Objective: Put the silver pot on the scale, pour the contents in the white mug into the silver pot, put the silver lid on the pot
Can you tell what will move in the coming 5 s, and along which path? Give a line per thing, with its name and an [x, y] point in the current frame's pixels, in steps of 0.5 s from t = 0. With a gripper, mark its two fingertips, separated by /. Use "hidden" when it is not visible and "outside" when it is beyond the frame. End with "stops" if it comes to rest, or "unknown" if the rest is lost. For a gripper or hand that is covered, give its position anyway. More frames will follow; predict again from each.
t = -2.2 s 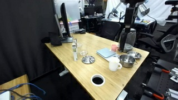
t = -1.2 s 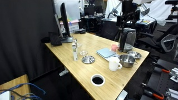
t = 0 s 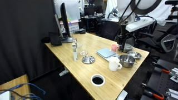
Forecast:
silver pot: [127, 61] [127, 61] [127, 61] [127, 61] [127, 61] [128, 61] [129, 61] [126, 57] [121, 45] [117, 37] [114, 39]
gripper: [133, 44]/[123, 48] [132, 45]/[122, 49] [131, 47]/[120, 49] [132, 54]/[120, 55] [129, 57]/[118, 59] [125, 58]/[119, 59] [123, 59]/[122, 60] [121, 58]/[120, 58] [114, 42]/[114, 43] [110, 37]/[110, 37] [109, 38]/[108, 38]

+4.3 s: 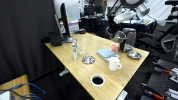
silver pot: [118, 37] [115, 38] [112, 40] [109, 41] [108, 44] [107, 47] [106, 49] stops
gripper: [113, 37]/[112, 37] [109, 38]/[108, 38] [109, 38]/[109, 39] [104, 43]/[103, 43] [104, 49]/[103, 49] [103, 48]/[102, 50] [103, 43]/[98, 48] [105, 36]/[98, 40] [110, 34]/[102, 38] stops

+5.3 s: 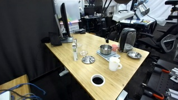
gripper: [116, 38]/[108, 42] [123, 39]/[115, 44] [123, 40]/[116, 45] [136, 53]/[131, 59] [134, 53]/[129, 58] [130, 57]/[125, 62] [125, 58]/[117, 63] [126, 57]/[117, 63] [122, 55]/[113, 61] [120, 58]/[112, 64] [120, 57]/[112, 62]

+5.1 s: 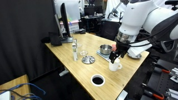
white mug: [114, 64] [114, 64] [114, 64] [114, 64] [114, 64] [114, 64] [114, 64] [114, 63] [114, 63] [113, 61] [113, 57]
gripper: [121, 57]/[112, 62] [125, 64]/[117, 69] [129, 65]/[120, 70] [128, 65]/[120, 70] [127, 66]/[120, 72] [125, 64]/[118, 70] [121, 65]/[117, 68] [119, 67]/[118, 68] [119, 67]/[118, 68] [119, 65]/[118, 66] [118, 60]/[118, 60]

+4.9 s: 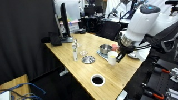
white mug: [113, 58] [113, 50] [113, 42] [113, 40] [112, 39] [112, 37] [111, 34] [110, 34] [110, 35] [109, 37] [109, 37]
gripper: [118, 61]/[118, 62] [119, 53]/[119, 53] [118, 43]/[117, 43] [118, 40]/[118, 41] [118, 40]/[117, 41] [116, 37]/[116, 38] [116, 32]/[116, 33] [114, 33]/[115, 34] [114, 33]/[115, 34] [113, 35]/[113, 36] [114, 36]/[115, 37]

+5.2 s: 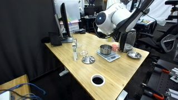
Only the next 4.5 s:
white mug: [110, 37] [110, 38] [110, 38] [110, 39] [110, 39] [109, 40] [108, 40] [108, 40] [107, 39] [106, 38]

